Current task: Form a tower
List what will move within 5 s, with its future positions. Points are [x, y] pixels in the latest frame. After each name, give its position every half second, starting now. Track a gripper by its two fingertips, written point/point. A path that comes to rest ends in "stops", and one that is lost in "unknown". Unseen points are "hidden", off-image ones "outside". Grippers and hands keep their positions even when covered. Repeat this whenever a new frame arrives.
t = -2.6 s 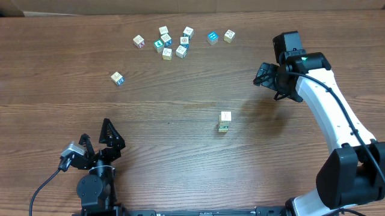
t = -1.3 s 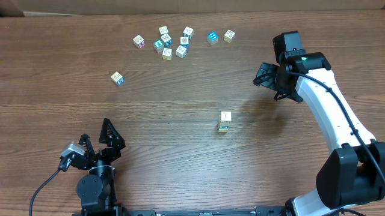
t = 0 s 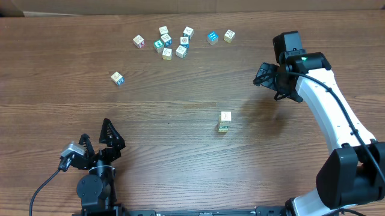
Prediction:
robot's right gripper: [261, 80]/[289, 92] [261, 80]/[289, 92] [264, 75]/[293, 88] [279, 65]/[310, 80] [275, 78]/[305, 93] [272, 65]/[302, 79] [278, 17]/[306, 32] [274, 21]/[300, 35] [274, 58]/[298, 67] [276, 96]/[299, 103] [280, 108]/[302, 113]

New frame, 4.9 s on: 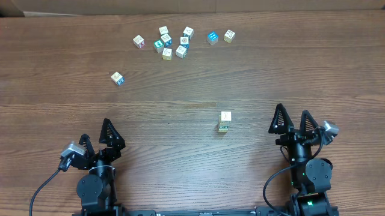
robot's right gripper: [280, 106]/[303, 111] [279, 115]/[302, 121] [283, 116]/[306, 121] [290, 115]/[313, 122] [290, 115]/[313, 122] [291, 115]/[313, 122] [291, 115]/[313, 122] [281, 118]/[312, 119] stops

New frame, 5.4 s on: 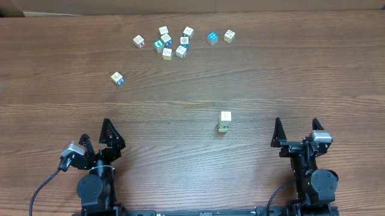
robot's left gripper: [85, 135]/[105, 121] [86, 134]/[110, 122] [88, 131]/[119, 124] stops

